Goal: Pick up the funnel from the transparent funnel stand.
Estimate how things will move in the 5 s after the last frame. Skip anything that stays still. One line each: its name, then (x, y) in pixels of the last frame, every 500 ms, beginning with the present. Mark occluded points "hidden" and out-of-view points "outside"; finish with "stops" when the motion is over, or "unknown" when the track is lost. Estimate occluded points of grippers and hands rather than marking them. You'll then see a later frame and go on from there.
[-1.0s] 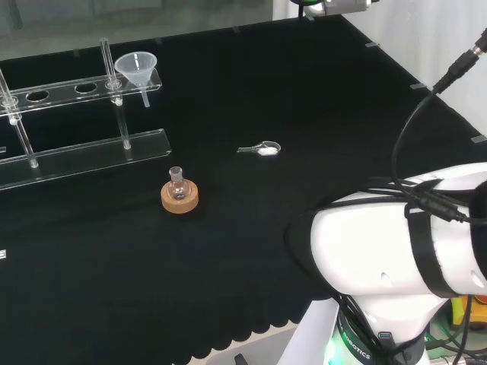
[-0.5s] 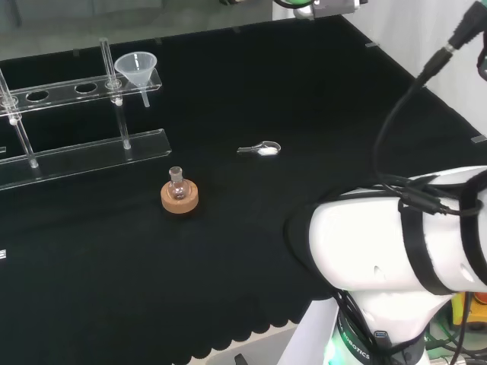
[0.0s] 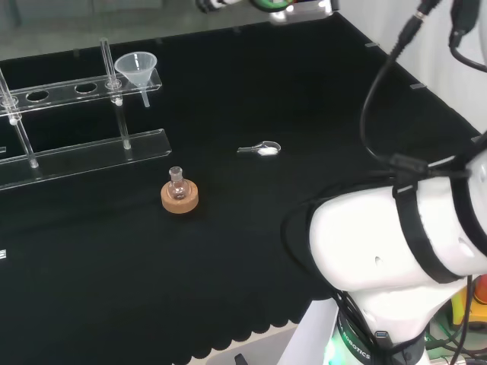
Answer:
robot's hand: outside outside outside outside (132, 6) (123, 19) (109, 30) (112, 45) (120, 49) (120, 53) (118, 60)

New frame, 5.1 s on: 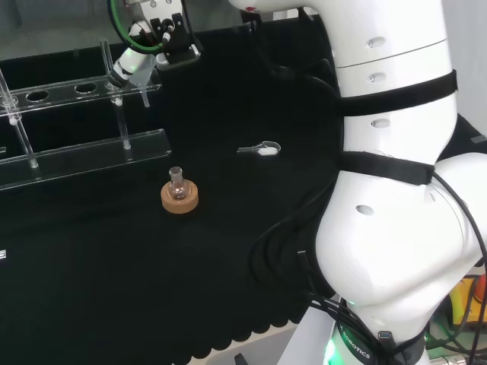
translucent plastic funnel: (137, 71) (137, 71) (137, 70) (137, 69) (137, 72) (137, 71) (136, 65) (137, 48) (138, 32) (138, 20) (137, 12)
robot's hand: (119, 61) (134, 67) (134, 70) (136, 72) (140, 75) (142, 75) (142, 68) (145, 58) (146, 35) (148, 17) (148, 9)

